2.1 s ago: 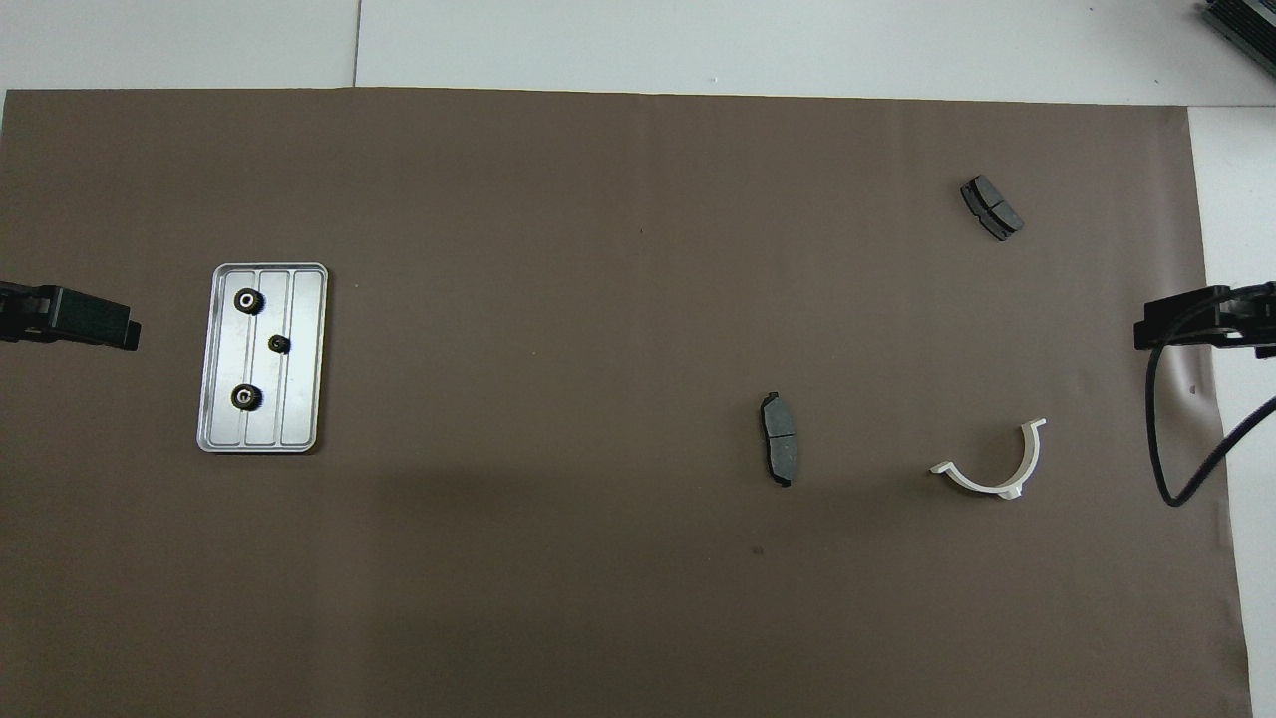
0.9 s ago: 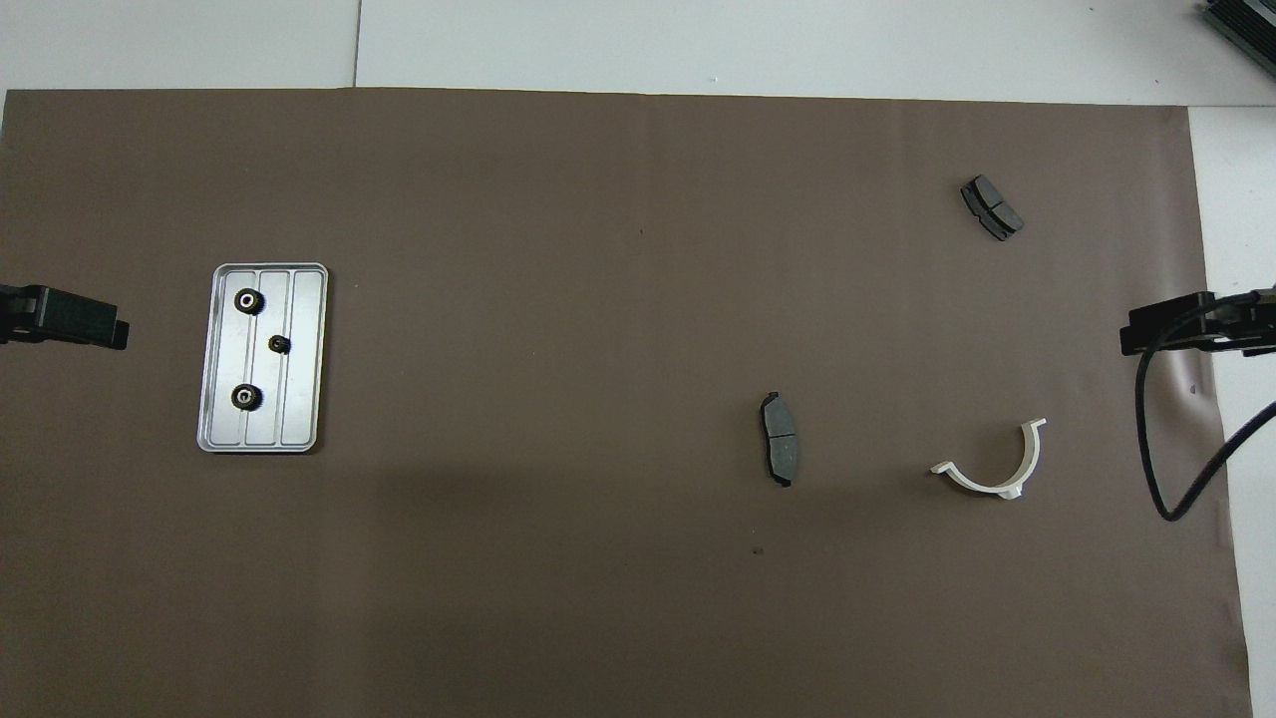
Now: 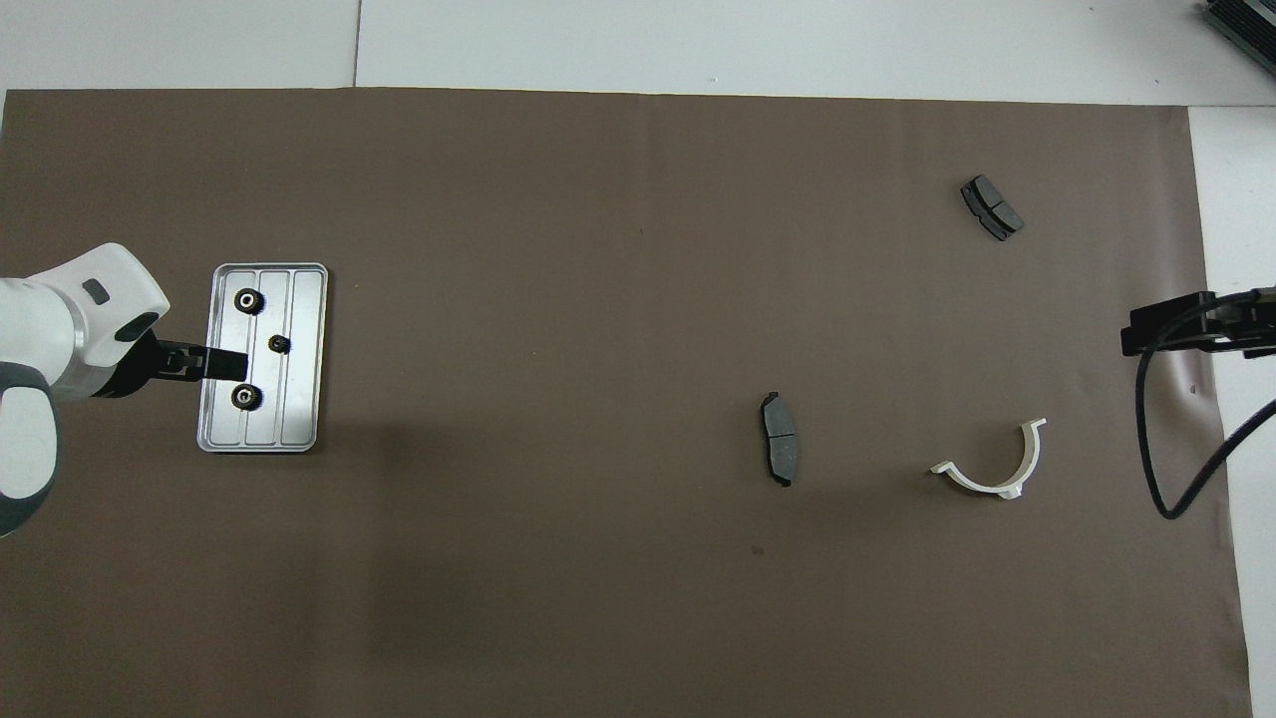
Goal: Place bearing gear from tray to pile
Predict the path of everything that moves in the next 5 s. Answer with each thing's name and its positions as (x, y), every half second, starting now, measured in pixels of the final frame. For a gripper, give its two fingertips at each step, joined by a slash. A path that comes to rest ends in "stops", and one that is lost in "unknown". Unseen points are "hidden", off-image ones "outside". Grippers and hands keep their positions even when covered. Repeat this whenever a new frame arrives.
black bearing gear with silver centre: (245, 397) (245, 397) (245, 397) (245, 397) (270, 367) (377, 326) (486, 303) hidden hidden hidden (582, 261)
robot's left gripper: (236, 366)/(152, 360) (245, 379)/(169, 376) (264, 386)/(205, 384) (253, 385)/(218, 384) (255, 368)/(229, 366) (368, 315)/(340, 310) (521, 278)/(494, 276) (582, 249)/(556, 247) (607, 244)/(564, 242) (604, 250)/(535, 247) (466, 265)/(391, 262)
robot's right gripper: (1246, 344)/(1133, 342) (1246, 344)/(1133, 342) (1247, 344)/(1133, 342) (1247, 344)/(1134, 342) (1247, 344)/(1134, 342) (1243, 348)/(1130, 346) (1243, 349)/(1131, 346) (1188, 327)/(1085, 324) (1071, 287)/(980, 289) (934, 268)/(851, 264) (777, 248)/(701, 247)

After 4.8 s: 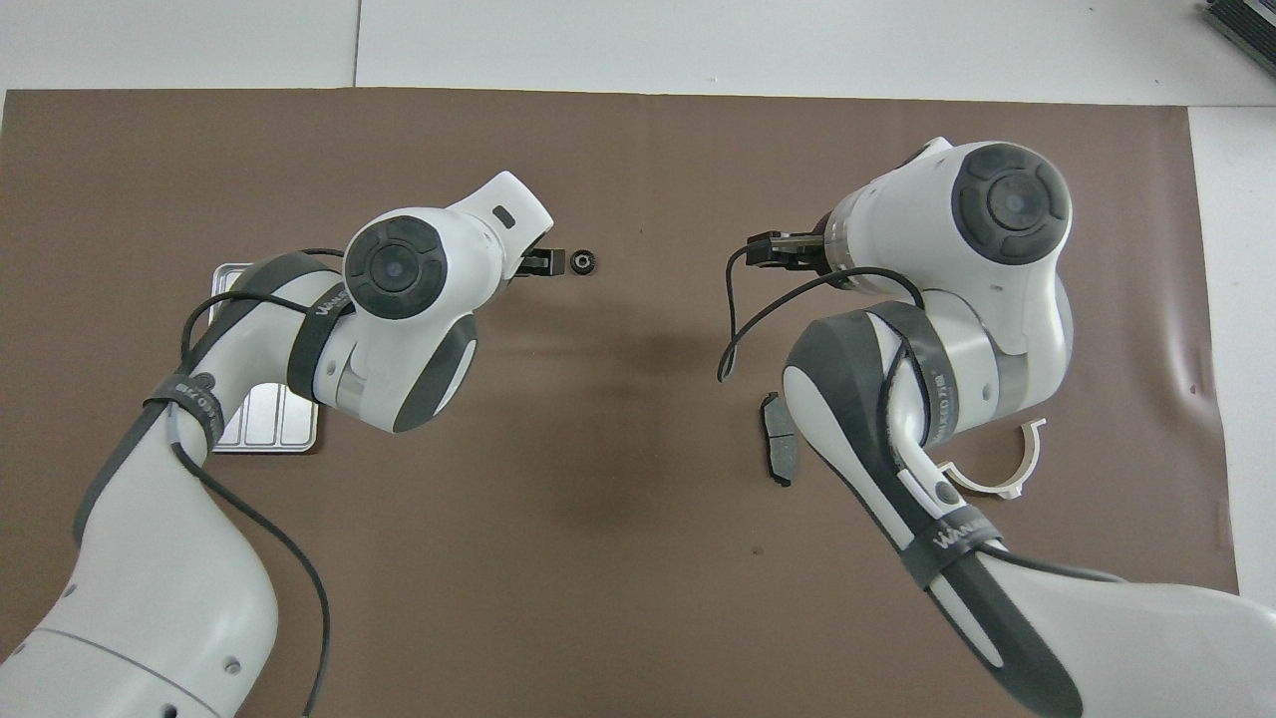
black bearing gear with silver centre: (582, 261) (582, 261) hidden hidden hidden hidden hidden hidden (971, 317) (959, 321) (959, 321)
black bearing gear with silver centre: hidden hidden (247, 301) (247, 301) (247, 301) (247, 301) (246, 306) (247, 310) (258, 306) (370, 251) (558, 249)
robot's left gripper: (539, 255)/(467, 252) (377, 261)/(300, 262) (289, 258)/(217, 269) (274, 266)/(208, 280) (274, 279)/(221, 291) (257, 280)/(223, 289) (249, 290)/(224, 296) (251, 293)/(225, 300) (257, 298)/(232, 304) (377, 234)/(351, 235) (559, 231)/(533, 232)
robot's right gripper: (845, 260)/(766, 256) (676, 243)/(606, 246) (610, 233)/(545, 258) (609, 238)/(552, 266) (602, 250)/(564, 269) (584, 259)/(563, 270) (713, 196)/(686, 204) (935, 261)/(909, 267) (992, 317)/(968, 321) (977, 314)/(947, 316) (1024, 266)/(957, 274)

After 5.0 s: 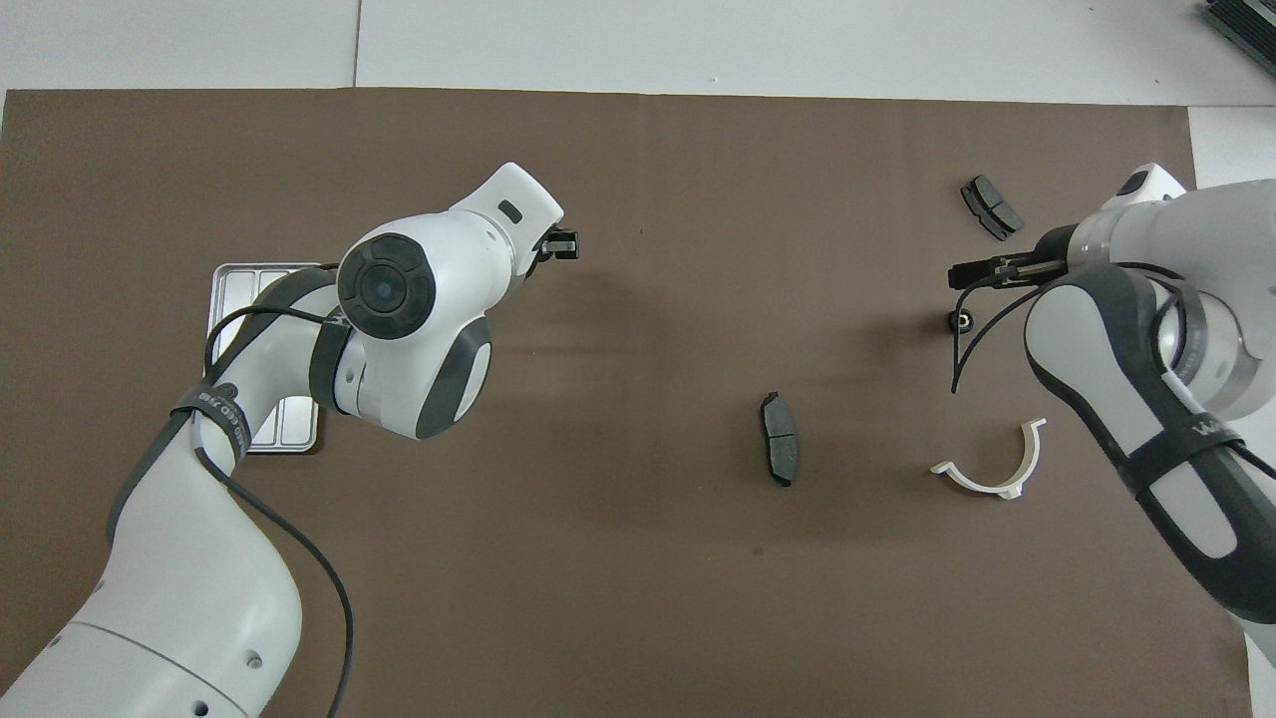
black bearing gear with silver centre: (558, 249) hidden hidden hidden (626, 237) hidden hidden hidden hidden hidden (897, 375)
small black gear: hidden hidden (279, 343) (279, 343) hidden (279, 343) (279, 343) (279, 343) (279, 343) (319, 286) (507, 263)
robot's left gripper: (556, 232)/(530, 232) (636, 228)/(611, 230) (667, 212)/(602, 220) (612, 231)/(543, 239) (449, 273)/(375, 274) (317, 278)/(242, 283) (278, 315)/(223, 319) (287, 325)/(248, 329) (284, 332)/(261, 334) (310, 282)/(292, 282) (501, 245)/(483, 244)
robot's right gripper: (1023, 268)/(956, 275) (1033, 245)/(957, 246) (945, 240)/(864, 236) (839, 225)/(763, 218) (705, 204)/(636, 207) (662, 214)/(597, 231) (656, 232)/(602, 251) (636, 237)/(611, 247) (662, 232)/(639, 240) (878, 279)/(851, 286) (918, 365)/(893, 370)

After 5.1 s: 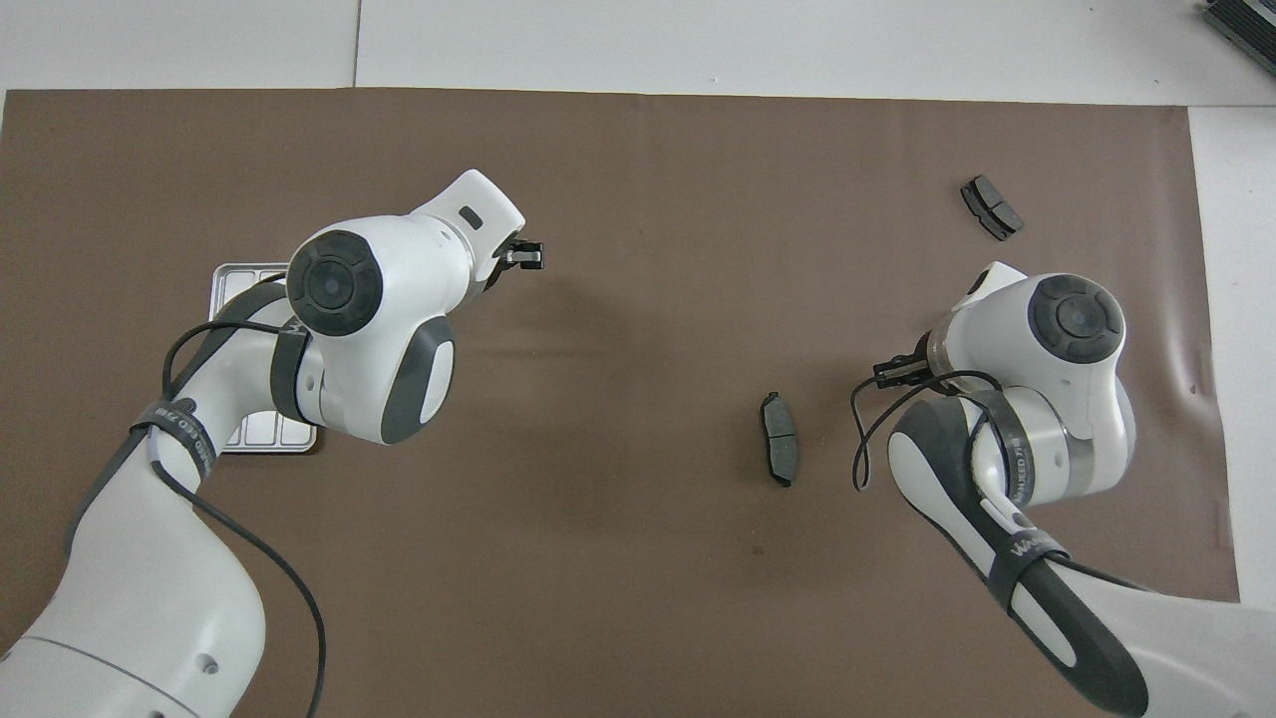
small black gear: (530, 261) (624, 245) hidden (620, 251) (620, 251) hidden hidden hidden hidden hidden hidden
robot's left gripper: (517, 244)/(500, 244) (618, 230)/(601, 232) (644, 230)/(620, 233) (655, 226)/(585, 235) (534, 255)/(462, 256) (384, 319)/(305, 311) (260, 299)/(169, 293) (163, 290)/(61, 285) (141, 293)/(39, 289) (153, 302)/(51, 296) (167, 317)/(66, 310)
robot's right gripper: (918, 368)/(894, 373) (965, 332)/(897, 344) (993, 258)/(914, 261) (909, 211)/(831, 208) (780, 216)/(708, 214) (677, 233)/(611, 247) (644, 245)/(603, 260) (637, 244)/(608, 255) (629, 248)/(613, 255) (660, 230)/(644, 235) (870, 226)/(851, 230)

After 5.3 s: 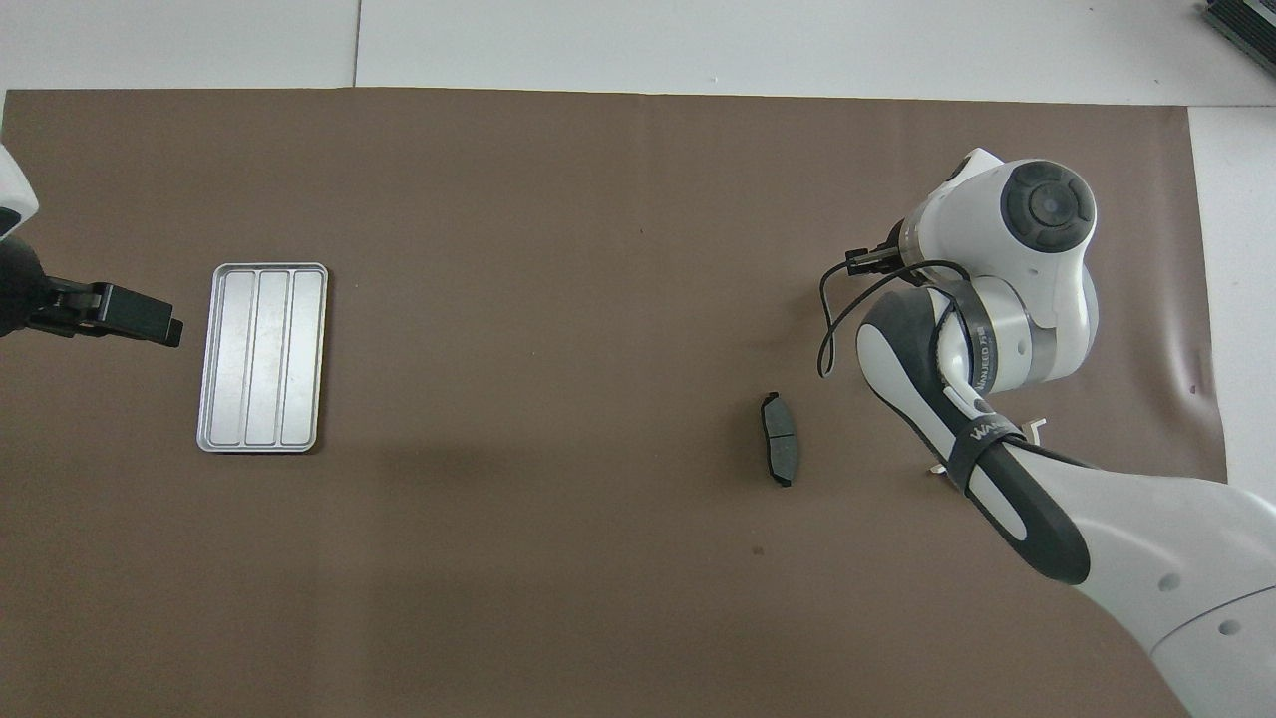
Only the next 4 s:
robot's left gripper: (168, 330)/(68, 322) (160, 340)/(55, 328) (160, 339)/(57, 328) (160, 340)/(57, 330) (156, 338)/(51, 332) stops
robot's right gripper: (887, 258)/(870, 261) (899, 282)/(869, 286) (970, 268)/(897, 272) (1107, 283)/(1015, 274) outside/(1166, 318) (1235, 345)/(1127, 328) (1244, 345)/(1136, 329) (1229, 354)/(1119, 342) (1232, 359)/(1120, 348)

